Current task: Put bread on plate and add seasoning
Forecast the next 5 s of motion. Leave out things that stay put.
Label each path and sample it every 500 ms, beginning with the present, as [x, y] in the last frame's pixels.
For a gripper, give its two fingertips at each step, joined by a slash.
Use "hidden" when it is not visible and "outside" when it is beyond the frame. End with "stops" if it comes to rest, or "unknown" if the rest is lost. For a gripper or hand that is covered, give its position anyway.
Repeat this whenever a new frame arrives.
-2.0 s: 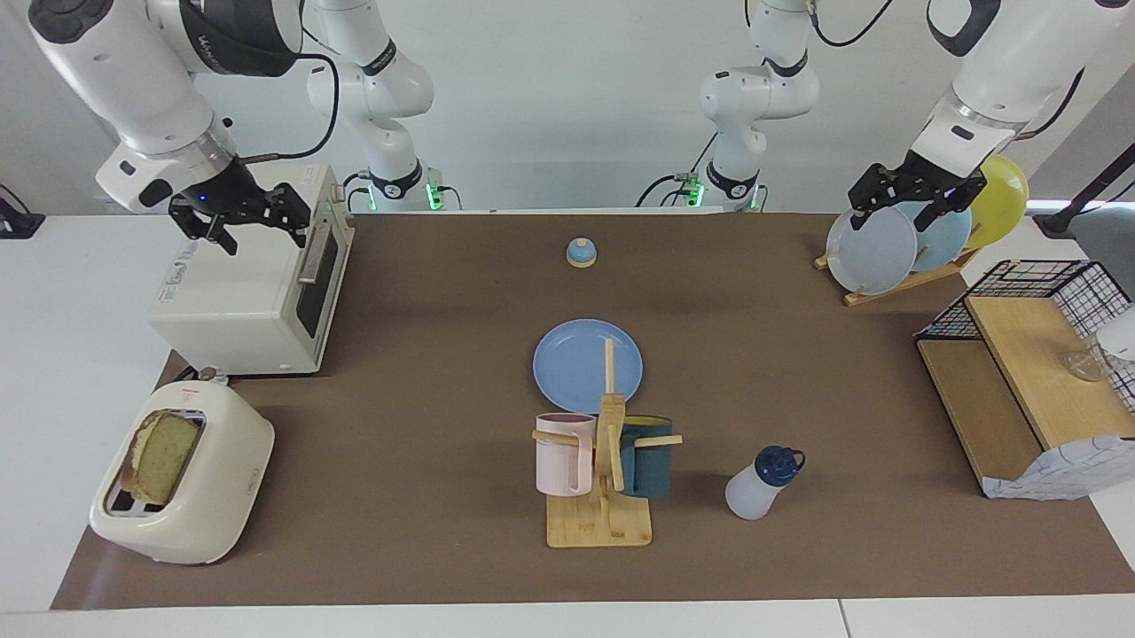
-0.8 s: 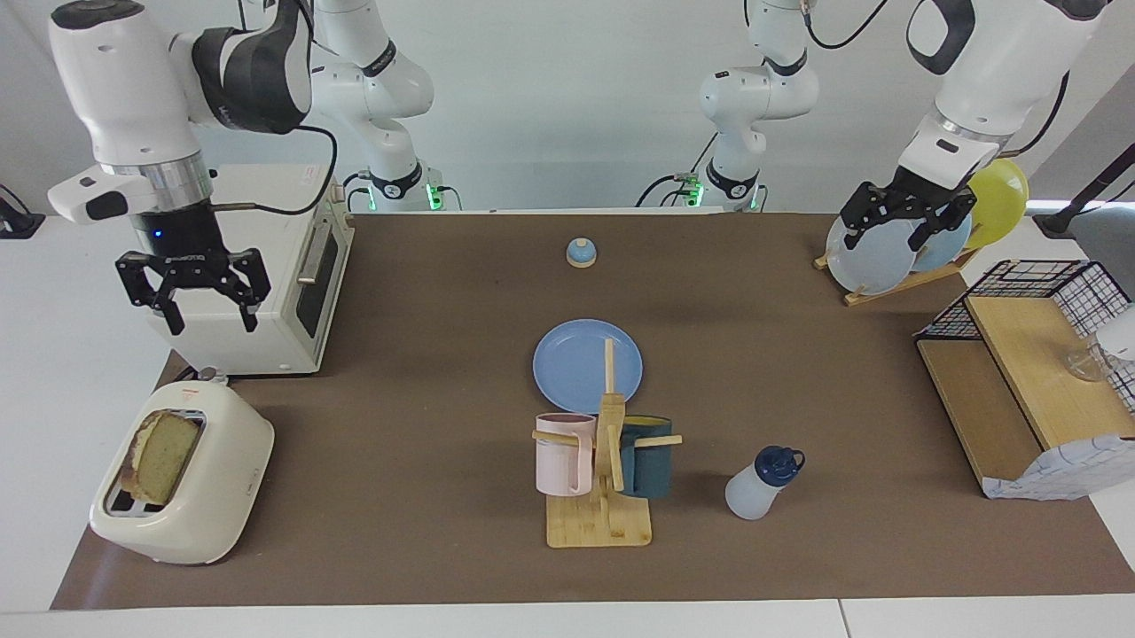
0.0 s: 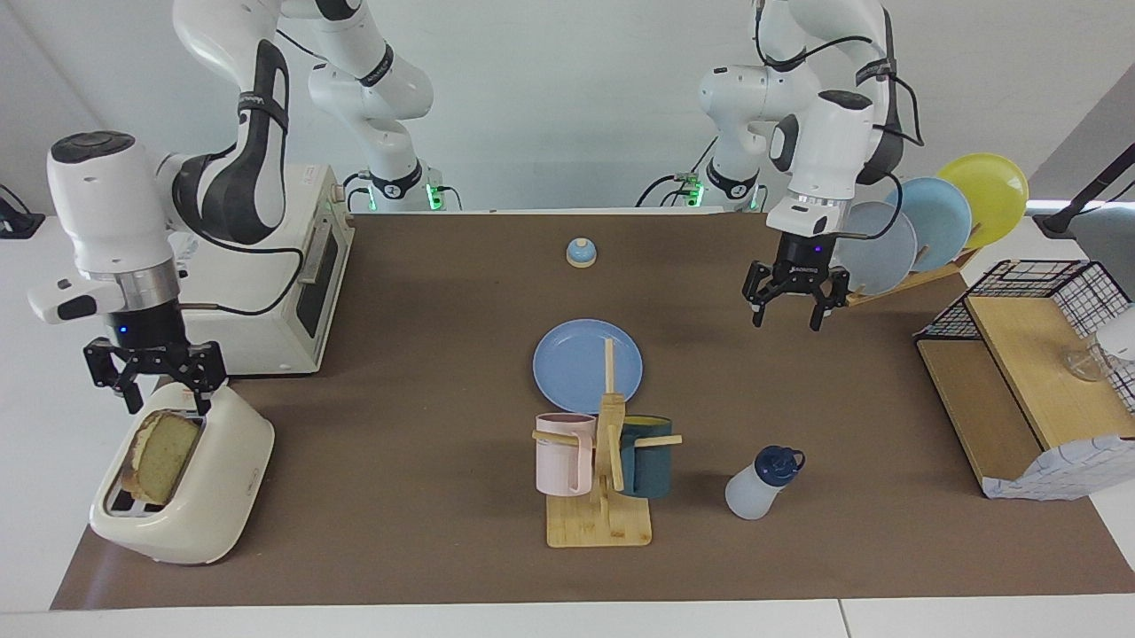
slice of bread: [160, 459] [158, 459] [157, 450] [262, 348] [345, 328] [450, 336] [554, 343] [590, 349] [585, 352] [581, 353] [571, 362]
seasoning bottle with blue cap: [761, 484] [761, 484] [761, 484] [761, 484] [761, 484] [761, 484] [761, 484] [763, 485] [764, 486] [772, 488] [795, 478]
robot's left gripper: [759, 329]/[812, 332] [735, 374]/[784, 379] [725, 407]/[775, 411] [731, 448]/[783, 444] [728, 467]/[780, 463] [733, 479]/[786, 473] [735, 481]/[787, 475] [743, 486]/[777, 482] [749, 487]/[771, 484] [754, 488]/[774, 485] [782, 482]/[804, 480]
robot's right gripper: [137, 413]/[201, 414] [142, 432]/[171, 431] [132, 425]/[141, 424] [246, 317]/[253, 316] [414, 299]/[419, 298] [523, 306]/[528, 305] [581, 320]/[585, 319] [582, 329]/[586, 327] [570, 332]/[574, 331] [559, 333]/[575, 329] [535, 322]/[584, 310]

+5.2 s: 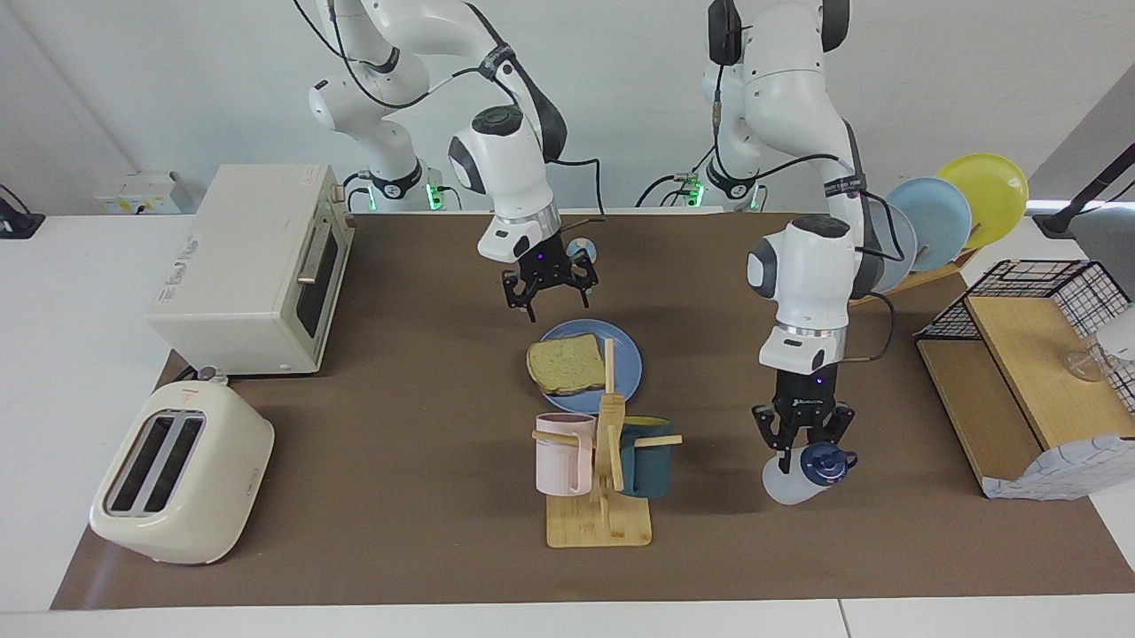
seasoning bottle with blue cap: [803, 473] [806, 429] [794, 332] [747, 253] [720, 233] [708, 227] stops
robot's left gripper: [787, 473]/[810, 472] [793, 411]/[817, 416] [792, 303]/[814, 315] [745, 239]/[758, 254] [716, 223]/[725, 238] stops
robot's right gripper: [536, 321]/[585, 308] [543, 300]/[595, 285] [560, 272]/[613, 256] [588, 233]/[641, 218] [611, 221]/[657, 209] [658, 200]/[691, 188] [660, 202]/[687, 193] [662, 200]/[681, 194] [670, 197]/[671, 197] [660, 199]/[681, 192] [661, 201]/[677, 196]

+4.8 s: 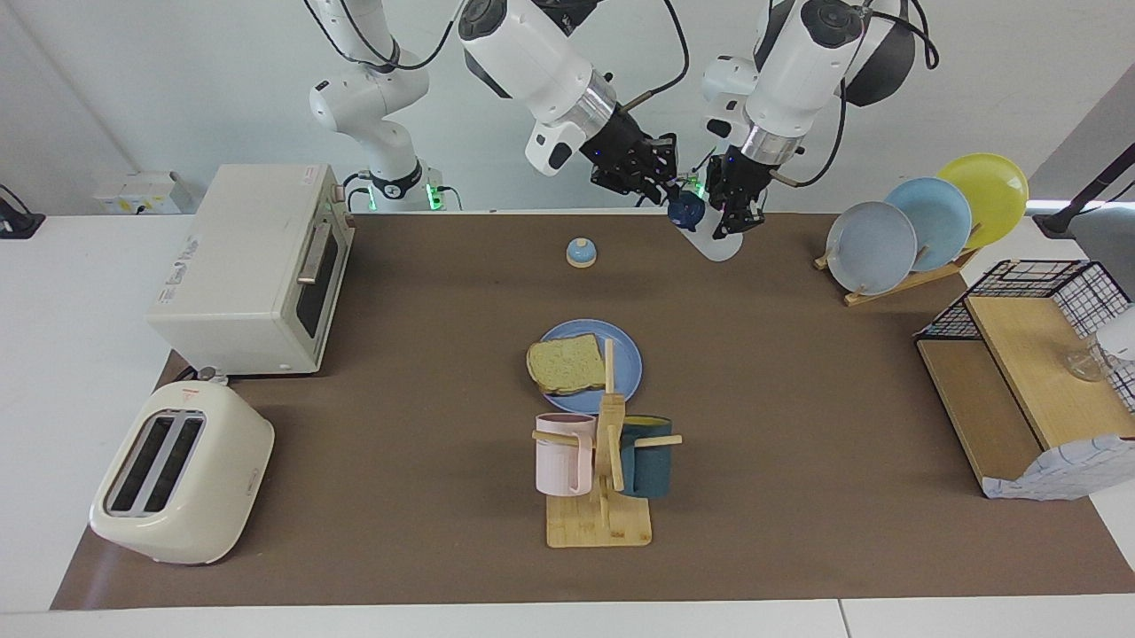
robot's right gripper: [659, 200]/[679, 194] [668, 195]/[682, 191] [671, 195]/[677, 193] [672, 201]/[678, 199] [665, 211]/[680, 206] [652, 213]/[678, 203] [664, 203]/[684, 194] [665, 204]/[678, 199] [665, 205]/[677, 200] [669, 204]/[674, 202] [660, 213]/[663, 212]

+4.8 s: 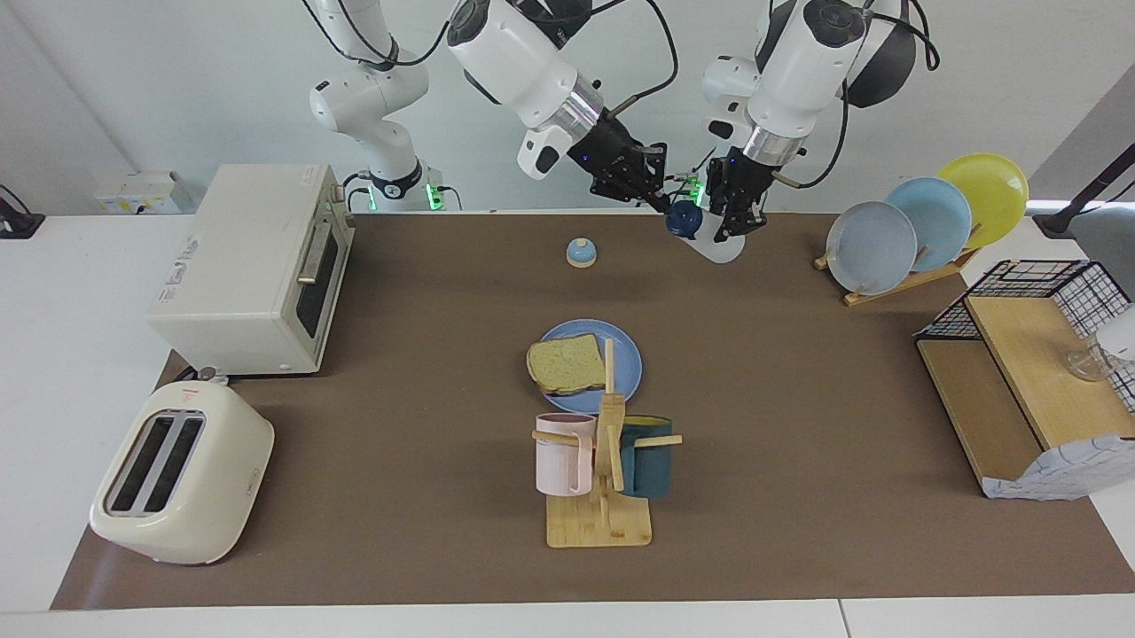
seasoning bottle with blue cap: [708, 232] [708, 231] [709, 233] [714, 251] [701, 281] [680, 300] [670, 314] [668, 323] [676, 314] stops
robot's left gripper: [712, 225]/[721, 240] [712, 222]/[720, 238] [713, 223]/[722, 239] [722, 244]/[733, 259] [716, 276]/[727, 289] [684, 295]/[692, 307] [669, 311]/[676, 322] [679, 312]/[683, 323] [686, 305]/[689, 316] [687, 305]/[689, 315] [681, 305]/[680, 316]
robot's right gripper: [665, 207]/[669, 206] [657, 217]/[660, 216] [582, 251]/[615, 243] [332, 269]/[393, 265] [290, 254]/[353, 256] [281, 246]/[343, 248] [260, 249]/[322, 252] [241, 253]/[304, 253] stops

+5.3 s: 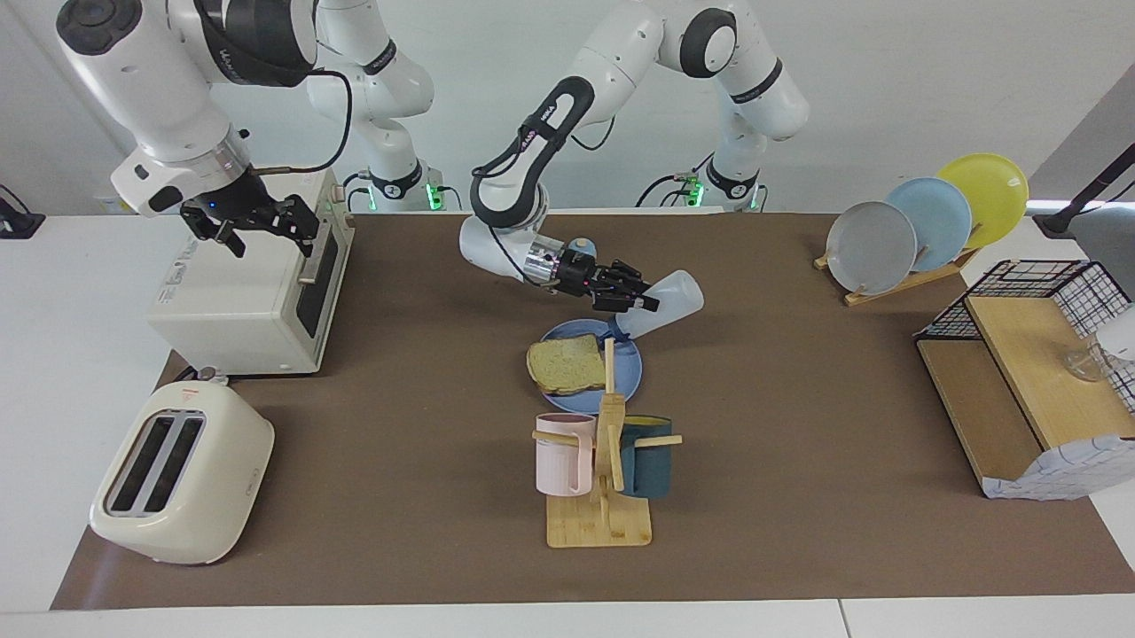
seasoning bottle with blue cap: [656, 307] [666, 312] [671, 320] [643, 310] [681, 336] [688, 339] [735, 334] [772, 343] [789, 381] [802, 415] [789, 452]
robot's left gripper: [661, 297]/[658, 307] [666, 299]/[663, 309] [676, 311]/[674, 321] [647, 301]/[643, 310] [689, 328]/[689, 339] [701, 322]/[706, 330] [731, 324]/[747, 329] [773, 335]/[797, 338] [778, 390]/[804, 389] [788, 414]/[812, 413] [779, 446]/[802, 447]

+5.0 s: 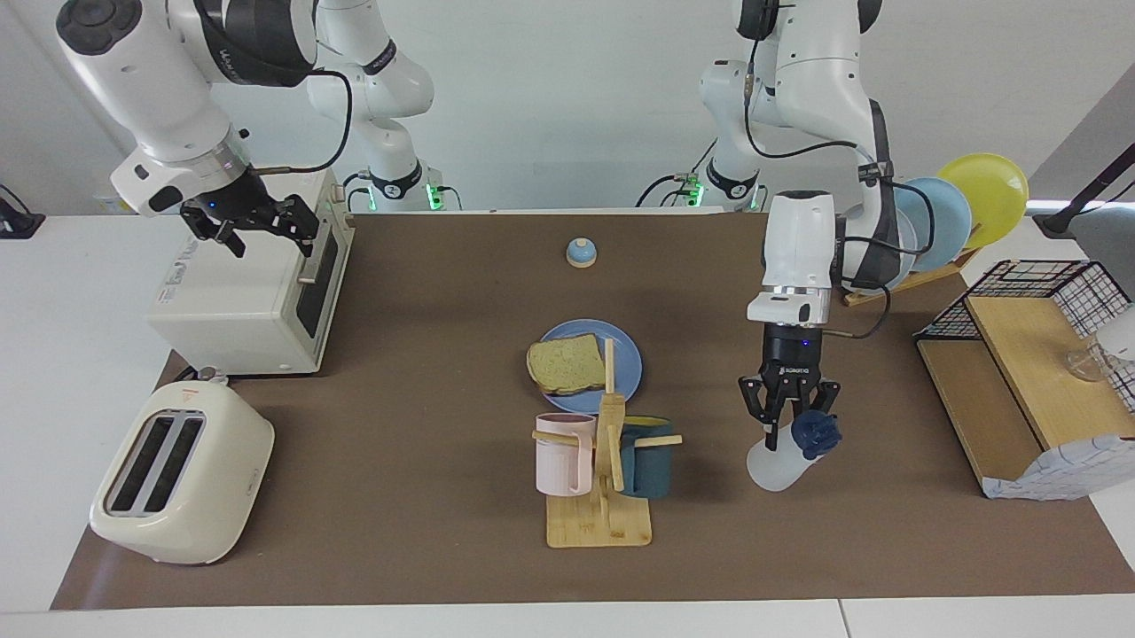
seasoning bottle with blue cap: [789, 452] [785, 471] [780, 480] stops
robot's left gripper: [779, 446]/[802, 447] [769, 469]/[791, 470] [767, 479]/[788, 480] [763, 480]/[785, 482] [764, 483]/[782, 484] [745, 470]/[798, 473] [746, 444]/[798, 448] [712, 412]/[764, 417] [695, 373]/[749, 372] [720, 320]/[776, 313] [780, 260]/[841, 256]

